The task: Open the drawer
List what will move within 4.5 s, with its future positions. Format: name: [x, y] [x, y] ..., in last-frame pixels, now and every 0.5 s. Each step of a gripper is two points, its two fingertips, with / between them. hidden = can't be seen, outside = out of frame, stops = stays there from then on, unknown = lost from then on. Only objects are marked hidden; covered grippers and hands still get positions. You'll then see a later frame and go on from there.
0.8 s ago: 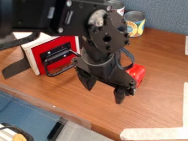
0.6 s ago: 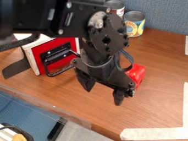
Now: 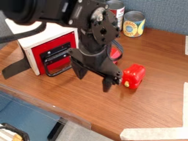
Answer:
red-fronted wooden drawer: [47, 45] [47, 45] [47, 45] [47, 45] [47, 45] [48, 46] [52, 50] [58, 57] [63, 63] [66, 67]
yellow banana: hidden hidden hidden hidden hidden hidden hidden [57, 46] [61, 51] [64, 55]
black robot gripper: [80, 79]/[105, 92] [73, 66]/[96, 78] [68, 64]/[87, 76] [62, 62]/[79, 74] [62, 66]/[74, 76] [64, 72]/[71, 78] [70, 76]/[76, 82] [79, 85]/[85, 90] [86, 93]/[92, 98] [88, 99]/[97, 105]

